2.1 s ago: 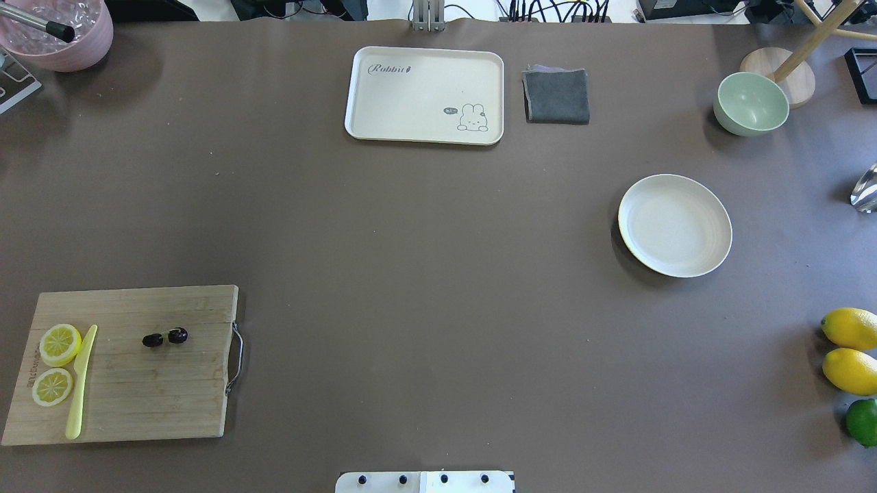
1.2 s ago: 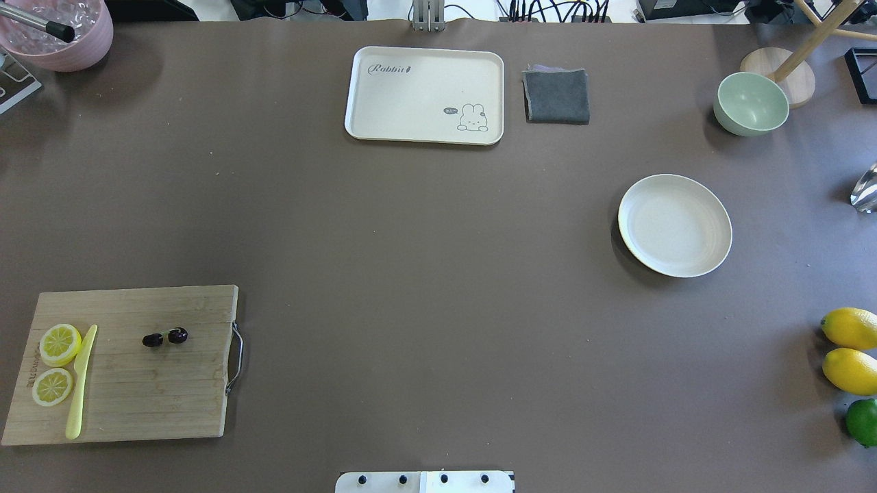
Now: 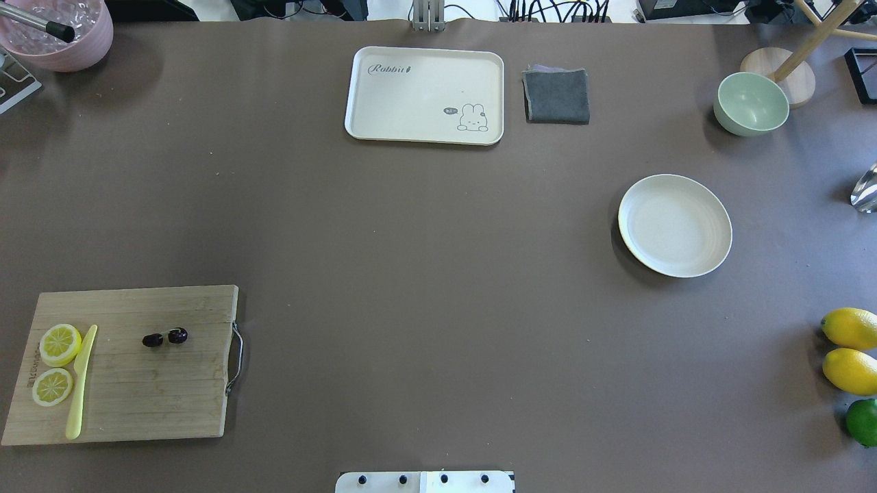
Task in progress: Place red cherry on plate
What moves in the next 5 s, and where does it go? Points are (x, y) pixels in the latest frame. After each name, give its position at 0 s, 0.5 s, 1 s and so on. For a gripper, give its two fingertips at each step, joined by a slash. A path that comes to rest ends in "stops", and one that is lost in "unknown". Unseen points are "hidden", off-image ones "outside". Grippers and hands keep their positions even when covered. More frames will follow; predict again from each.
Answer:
round cream plate: (674, 226) (674, 226) (674, 226) (674, 226) (674, 226) (672, 224) (667, 220) (623, 215) (577, 219) (489, 273) (452, 298)
robot's left gripper: outside outside outside outside outside outside outside outside outside/(53, 268) (83, 317)/(133, 324) (127, 334)/(168, 344)
robot's right gripper: outside outside (875, 232)/outside (789, 221)/(833, 220) (729, 212)/(769, 210) (706, 215)/(741, 213) (705, 217)/(720, 217) (687, 209)/(690, 209) (592, 241)/(594, 241) (522, 289)/(525, 289) (505, 307)/(508, 308)

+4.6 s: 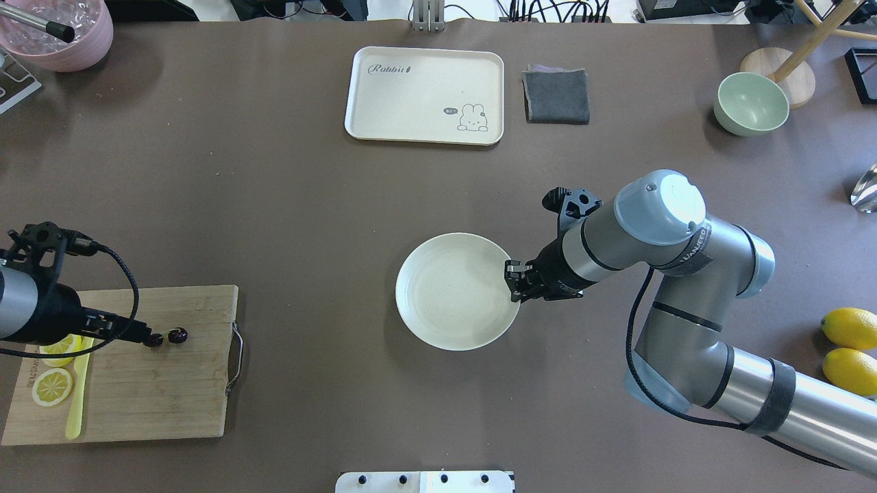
round cream plate: (458, 292) (449, 301) (440, 310) stops
pair of dark red cherries: (166, 337) (166, 337) (166, 337) (166, 337) (167, 337) (172, 343) (192, 338) (244, 326) (395, 312) (435, 313) (434, 314)
robot's left gripper: (99, 326)/(146, 334) (133, 334)/(173, 344) (150, 329)/(188, 339) (158, 328)/(190, 337) (164, 332)/(181, 336) (165, 334)/(174, 337) (182, 330)/(184, 331) (297, 302)/(299, 302) (401, 299)/(403, 299) (432, 302)/(440, 302) (348, 273)/(401, 274)
robot's right gripper: (514, 297)/(517, 298) (504, 309)/(506, 310) (496, 315)/(499, 316) (488, 319)/(496, 320) (471, 310)/(516, 319) (464, 306)/(512, 318) (499, 258)/(547, 274) (591, 229)/(638, 241) (678, 230)/(723, 234) (695, 231)/(739, 234) (719, 214)/(764, 218)

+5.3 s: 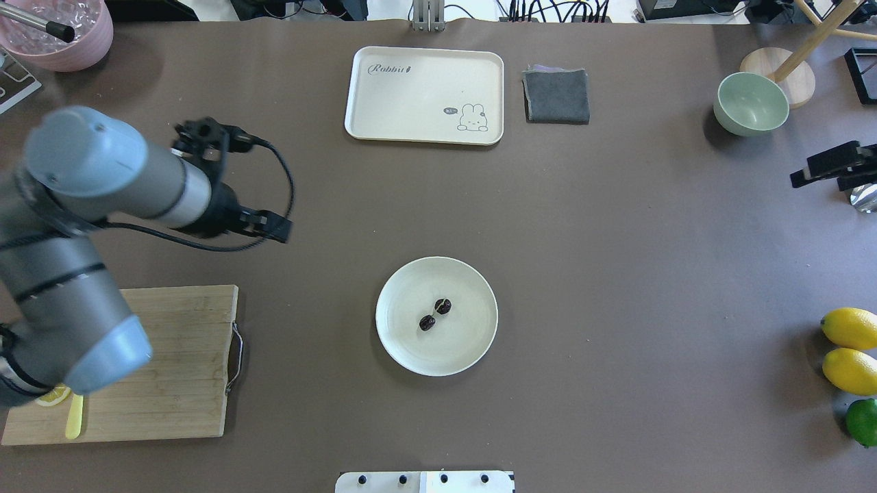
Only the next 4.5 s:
robot's left gripper: (233, 228)/(285, 237) (17, 168)/(67, 190) outside outside outside outside outside outside outside outside
robot's right gripper: (792, 183)/(836, 186) outside outside outside outside outside outside outside outside outside

